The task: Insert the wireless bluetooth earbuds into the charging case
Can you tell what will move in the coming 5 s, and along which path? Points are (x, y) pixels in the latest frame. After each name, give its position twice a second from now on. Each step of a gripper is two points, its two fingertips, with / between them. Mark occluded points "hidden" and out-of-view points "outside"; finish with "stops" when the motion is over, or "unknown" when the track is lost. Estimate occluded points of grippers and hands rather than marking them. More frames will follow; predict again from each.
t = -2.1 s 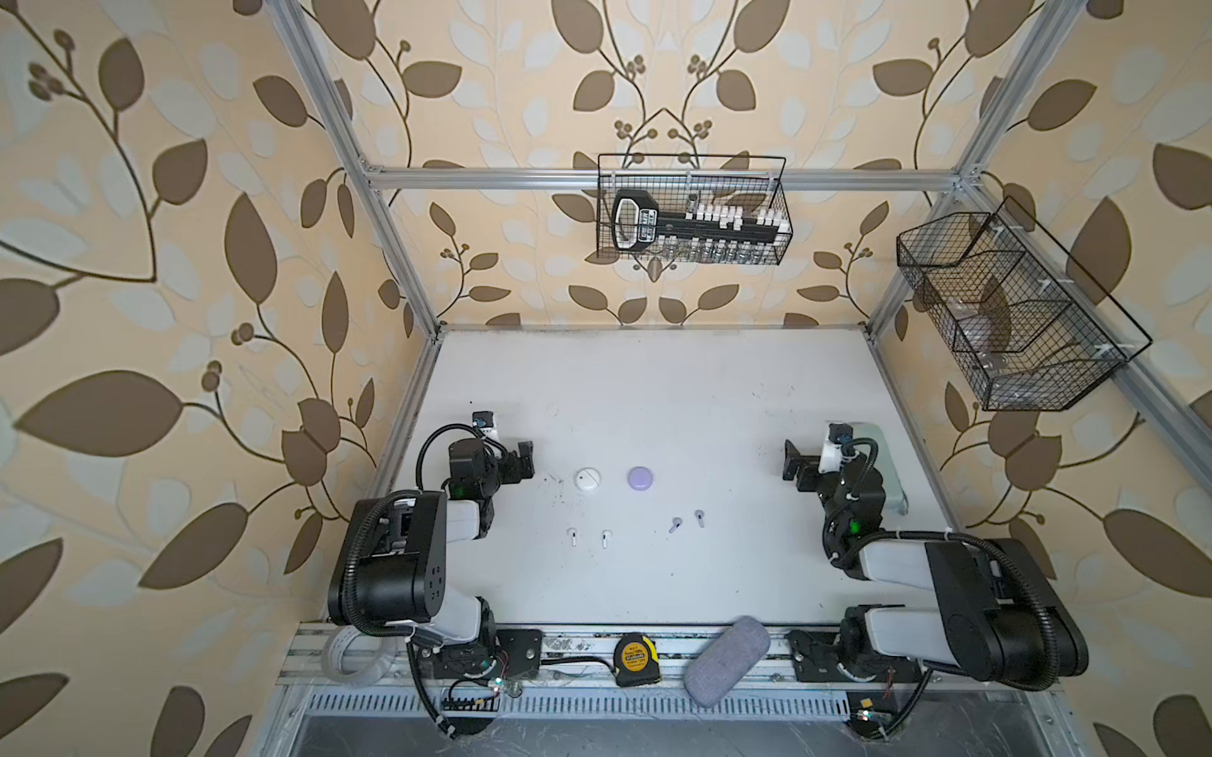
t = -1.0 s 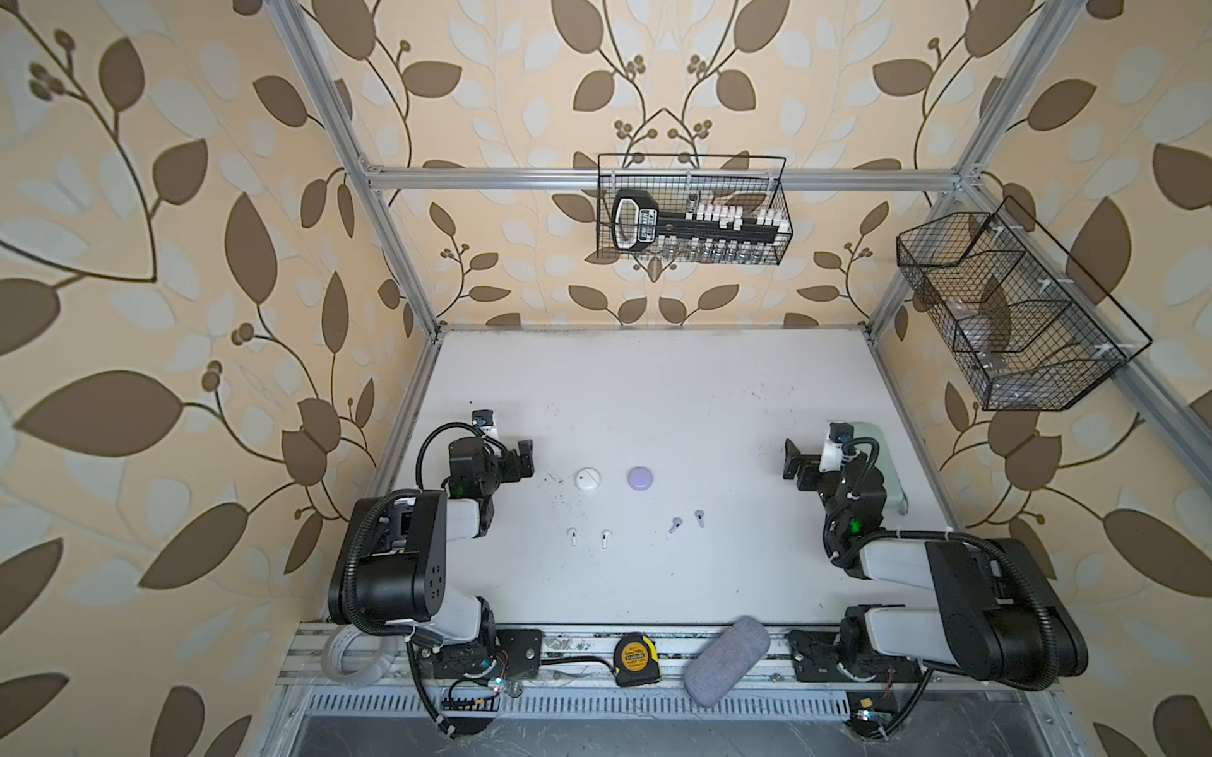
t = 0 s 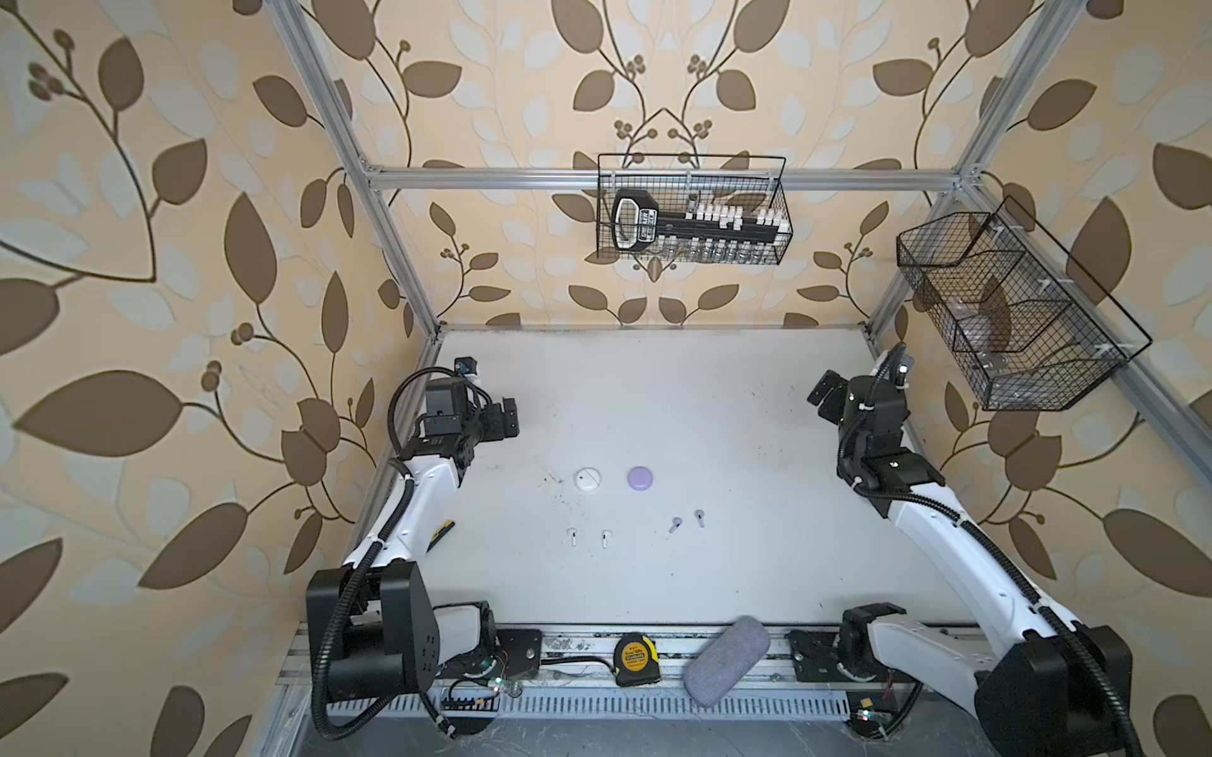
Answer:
left gripper: (515, 431)/(513, 409) (543, 441)/(548, 428) (558, 459)/(567, 447) (562, 461)/(572, 446) (560, 456)/(569, 443) (556, 451)/(564, 437) (555, 452)/(561, 439) (555, 452)/(561, 439) (555, 452)/(561, 441) (553, 449)/(559, 437) (572, 452)/(581, 441)
right gripper: (809, 399)/(826, 375) (697, 448)/(699, 420) (645, 482)/(645, 457) (630, 492)/(630, 466) (622, 494)/(622, 469) (626, 496)/(626, 469) (629, 496)/(629, 469) (631, 494)/(631, 469) stops

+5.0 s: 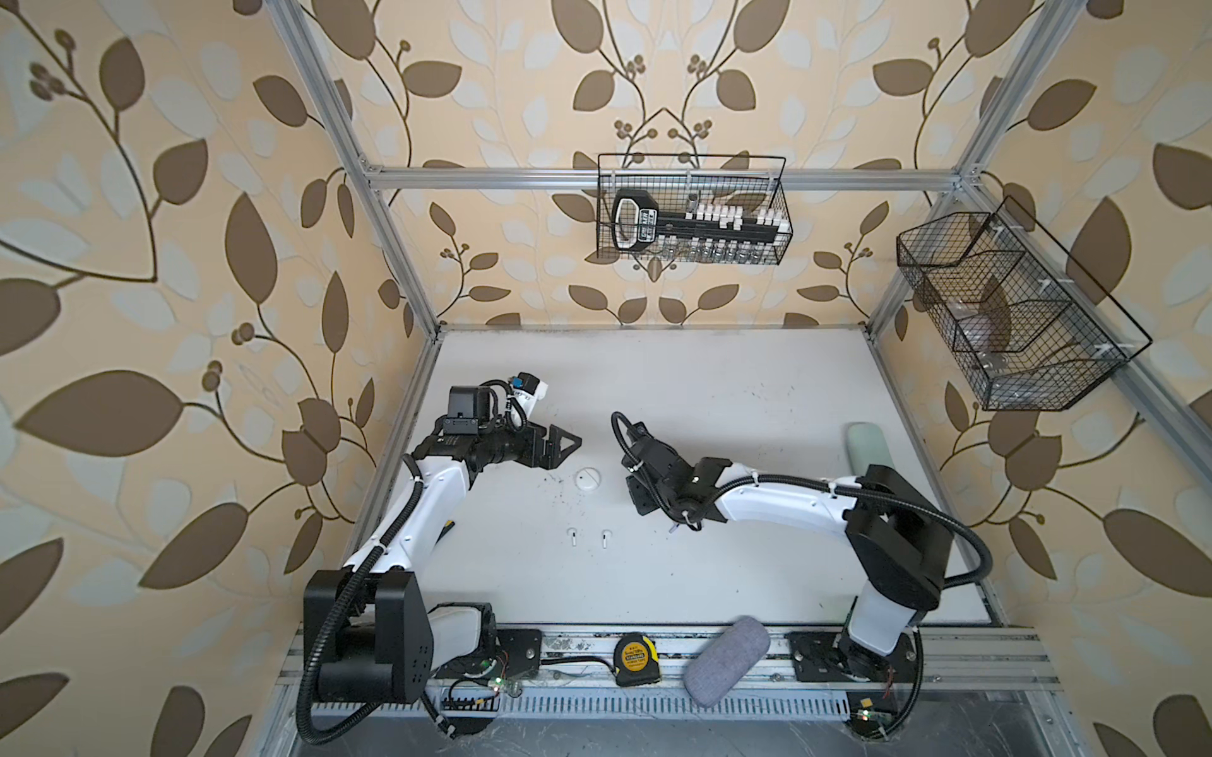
left gripper: (572, 452)/(581, 441) (597, 467)/(606, 456) (622, 481)/(630, 471) (633, 488)/(640, 478) (633, 491)/(640, 481) (633, 494)/(640, 482) (633, 492)/(639, 482) (633, 491)/(639, 481) (633, 490)/(638, 481) (636, 488)/(640, 479) (643, 492)/(645, 484)

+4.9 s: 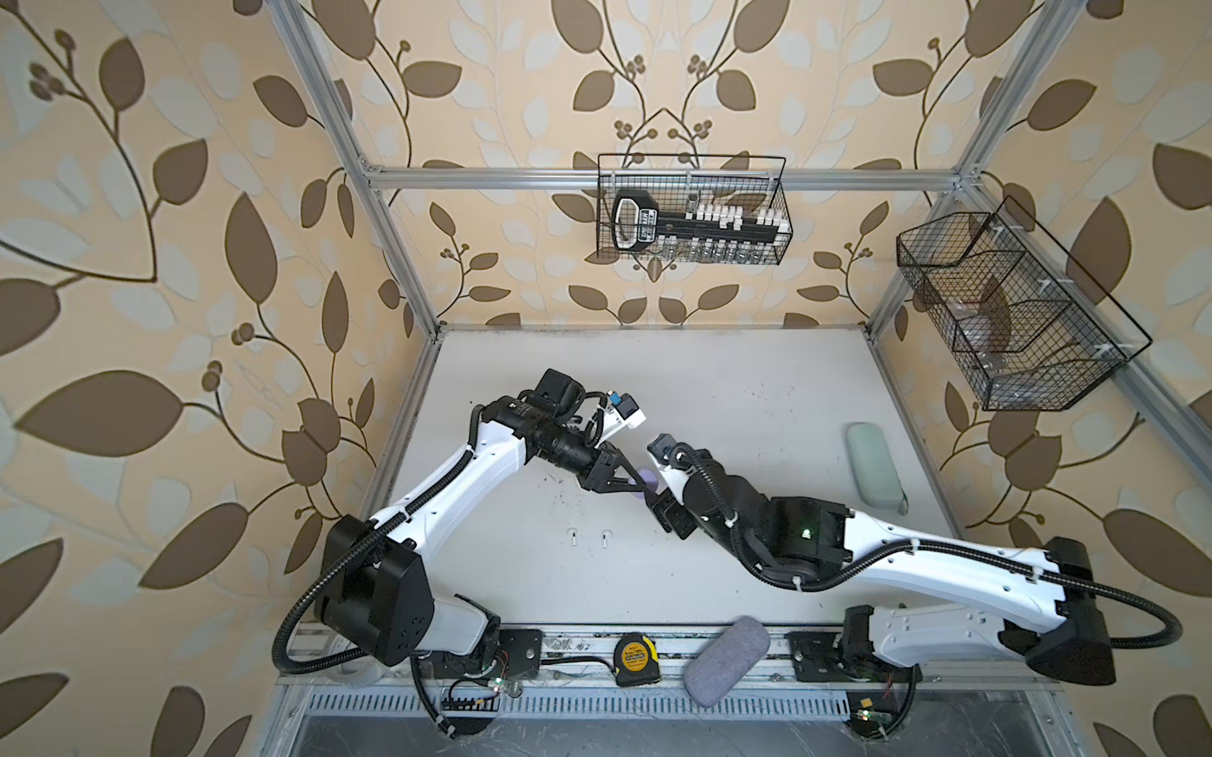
purple round charging case: (648, 481) (644, 492) (640, 500) (631, 500) (629, 503) (627, 506) (627, 510) (629, 511) (627, 511) (629, 518) (632, 526)
left gripper: (644, 490)/(646, 483) (640, 500)/(644, 490) (636, 507)/(640, 500) (629, 511)/(633, 503) (628, 514)/(630, 507) (627, 517)/(629, 510) (627, 519)/(629, 512) (629, 520)/(631, 513) (627, 522)/(629, 513) (627, 531)/(629, 522) (628, 541)/(630, 532)
right gripper: (646, 498)/(661, 477) (674, 488)/(667, 471) (680, 490)/(676, 477) (669, 496)/(665, 484) (661, 502)/(657, 492) (653, 509)/(650, 499) (641, 517)/(640, 508) (634, 520)/(636, 509) (633, 519)/(638, 508) (636, 514)/(640, 504) (647, 510)/(648, 500)

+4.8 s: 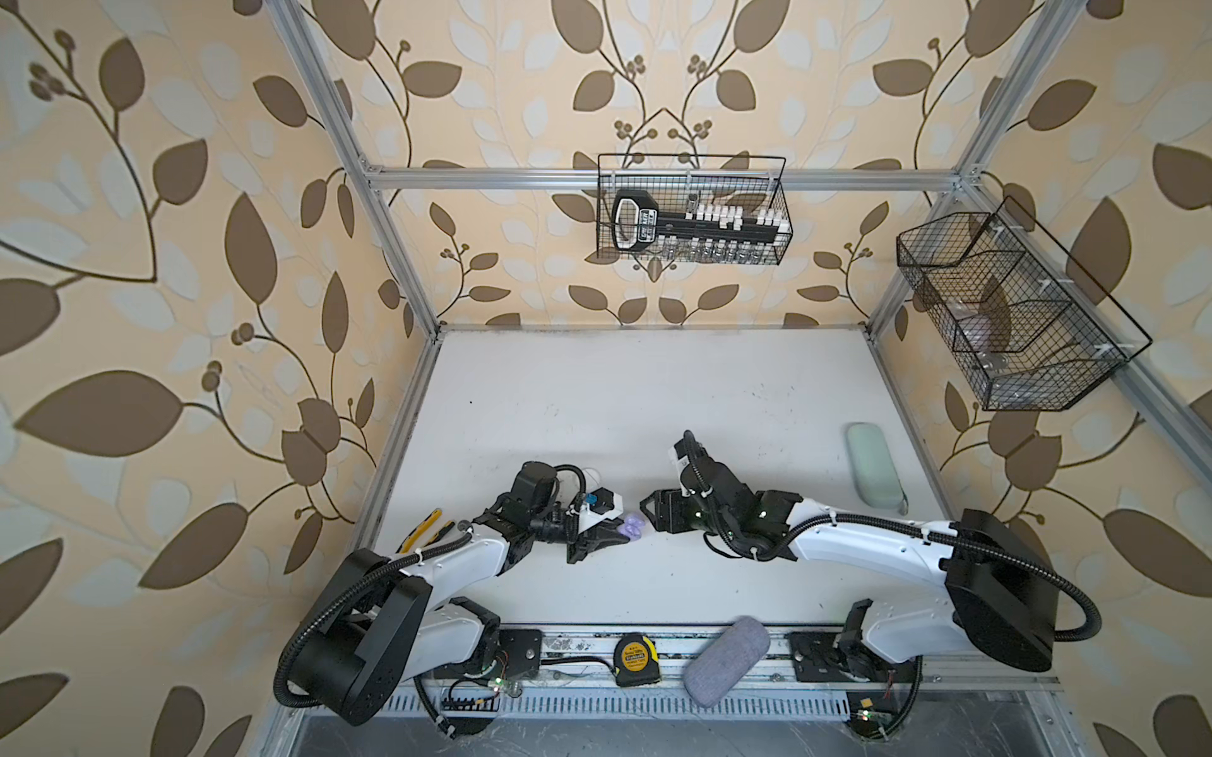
right gripper: (640, 509)/(642, 500) (660, 511)/(661, 502) (676, 516)/(676, 505) (683, 525)/(683, 512) stops

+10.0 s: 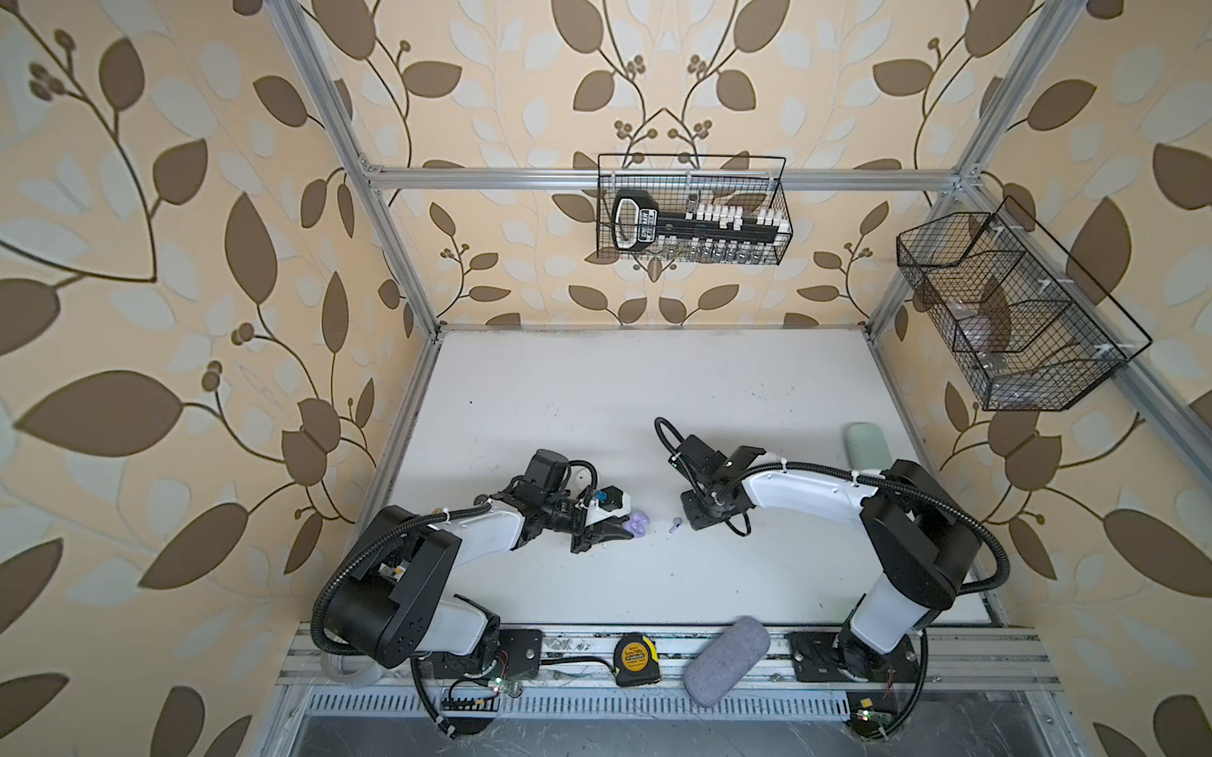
purple round charging case: (636, 522) (636, 512) (636, 502) (636, 495) (636, 491) (634, 488) stops
left gripper: (633, 536)/(634, 528) (634, 525)/(634, 517) (634, 515)/(634, 507) (634, 509)/(634, 501) (634, 505)/(634, 497) stops
right gripper: (695, 520)/(695, 515) (692, 513)/(692, 507) (688, 505)/(688, 499) (675, 493)/(675, 487) (660, 484)/(660, 477) (657, 484)/(657, 477) (655, 483)/(657, 475) (651, 482)/(653, 475) (645, 481)/(647, 475) stops

